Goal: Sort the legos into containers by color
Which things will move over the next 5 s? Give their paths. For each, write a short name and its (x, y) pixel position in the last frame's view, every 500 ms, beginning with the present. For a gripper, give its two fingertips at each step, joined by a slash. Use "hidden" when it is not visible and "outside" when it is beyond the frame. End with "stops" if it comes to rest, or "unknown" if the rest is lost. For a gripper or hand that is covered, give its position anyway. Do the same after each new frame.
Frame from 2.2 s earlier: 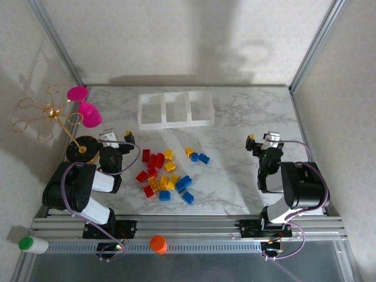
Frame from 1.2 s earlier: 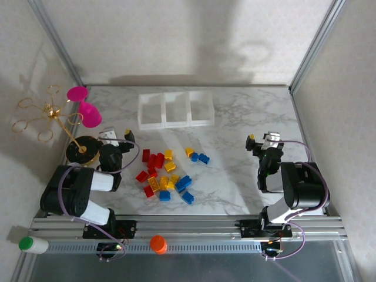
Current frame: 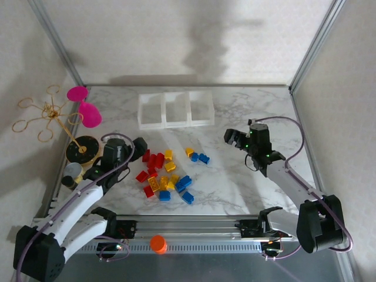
small red lego brick: (152, 172) hidden hidden hidden hidden hidden hidden hidden hidden (151, 106) (151, 106)
robot's left gripper: (124, 151)/(141, 141) (142, 170)/(160, 166) (144, 171)/(158, 168) (148, 169)/(158, 168) (150, 168)/(156, 167) (145, 129)/(151, 127) (148, 107)/(153, 106) (147, 104)/(156, 102) (141, 107)/(152, 104) (152, 144)/(164, 142) (155, 154)/(165, 153)
robot's right gripper: (229, 133)/(246, 138) (204, 153)/(222, 155) (192, 163)/(209, 164) (188, 163)/(206, 163) (186, 161)/(204, 161) (185, 143)/(203, 145) (191, 131)/(209, 133) (190, 130)/(209, 132) (191, 134)/(209, 135) (187, 153)/(205, 152) (188, 157)/(205, 157)

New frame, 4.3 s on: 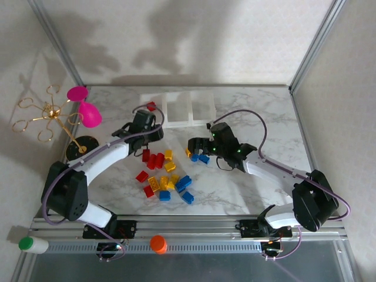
long red lego brick: (160, 160) (160, 160) (160, 160) (160, 160) (160, 160) hidden (157, 116) stops
robot's left gripper: (146, 133)/(158, 130) (153, 150)/(164, 148) (154, 158)/(163, 157) (155, 158)/(163, 157) (158, 158)/(162, 158) (156, 147)/(160, 147) (153, 115)/(157, 114) (150, 100)/(154, 98) (149, 100)/(156, 98) (139, 124)/(149, 121) (141, 153)/(152, 151)
robot's right gripper: (191, 144)/(209, 144) (188, 157)/(206, 158) (188, 157)/(205, 158) (188, 158)/(205, 158) (188, 158)/(205, 158) (185, 151)/(202, 152) (185, 136)/(203, 137) (186, 135)/(204, 136) (183, 131)/(200, 133) (177, 147)/(195, 145) (177, 159)/(194, 158)

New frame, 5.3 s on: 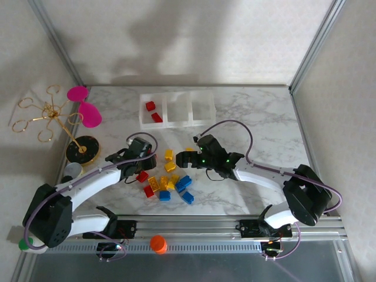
long red lego brick: (150, 160) hidden hidden hidden hidden hidden (155, 119) stops
robot's left gripper: (139, 162)/(151, 160) (142, 166)/(155, 163) (147, 162)/(157, 161) (150, 162)/(156, 161) (151, 152)/(157, 152) (149, 118)/(156, 116) (150, 103)/(157, 101) (151, 105)/(160, 103) (144, 118)/(153, 114) (136, 146)/(148, 143) (142, 156)/(154, 153)
robot's right gripper: (178, 159)/(195, 159) (179, 158)/(196, 158) (180, 158)/(198, 157) (180, 158)/(198, 157) (182, 153)/(200, 152) (187, 137)/(205, 137) (188, 136)/(206, 137) (186, 137)/(204, 137) (184, 142)/(202, 142) (173, 161)/(190, 159) (173, 162)/(190, 160)

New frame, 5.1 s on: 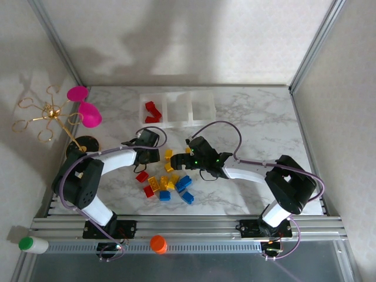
robot's left gripper: (144, 157)/(155, 155) (145, 156)/(151, 155) (148, 129)/(154, 128) (149, 110)/(155, 108) (146, 108)/(155, 105) (134, 128)/(145, 124) (129, 161)/(141, 155) (133, 177)/(146, 170) (138, 178)/(150, 173) (139, 174)/(149, 170) (144, 134)/(154, 130)
robot's right gripper: (173, 161)/(191, 160) (173, 159)/(191, 158) (181, 143)/(198, 144) (187, 135)/(205, 137) (187, 134)/(204, 135) (184, 145)/(202, 144) (177, 164)/(194, 160) (175, 165)/(193, 162) (176, 164)/(194, 161) (176, 164)/(194, 161) (184, 145)/(202, 145)

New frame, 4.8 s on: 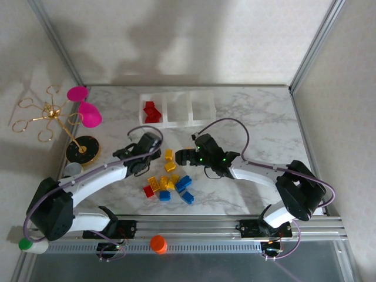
robot's left gripper: (144, 151)/(153, 147) (146, 116)/(156, 112) (146, 102)/(158, 98) (141, 109)/(154, 103) (137, 156)/(150, 151) (140, 182)/(153, 177) (140, 194)/(155, 191) (140, 196)/(152, 193) (141, 196)/(148, 194) (144, 184)/(151, 182) (147, 132)/(153, 130)
robot's right gripper: (178, 156)/(196, 154) (187, 140)/(204, 141) (191, 137)/(208, 139) (184, 144)/(202, 142) (178, 163)/(195, 159) (179, 169)/(196, 165) (179, 169)/(197, 166) (179, 169)/(197, 166) (178, 168)/(196, 165) (177, 165)/(195, 162) (185, 144)/(203, 144)

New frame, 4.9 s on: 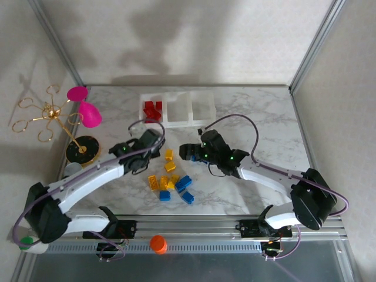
robot's left gripper: (144, 147)/(151, 145) (149, 114)/(155, 112) (148, 108)/(158, 104) (137, 124)/(151, 118) (129, 151)/(148, 143) (125, 159)/(144, 150) (125, 161)/(143, 151) (126, 160)/(143, 150) (132, 149)/(149, 138) (139, 140)/(155, 130) (138, 137)/(154, 128)
robot's right gripper: (182, 150)/(200, 149) (188, 139)/(206, 140) (187, 139)/(206, 139) (187, 148)/(206, 146) (172, 164)/(190, 158) (163, 172)/(178, 165) (164, 170)/(175, 165) (166, 166)/(174, 163) (174, 133)/(182, 131) (176, 110)/(184, 108) (176, 110)/(189, 107)

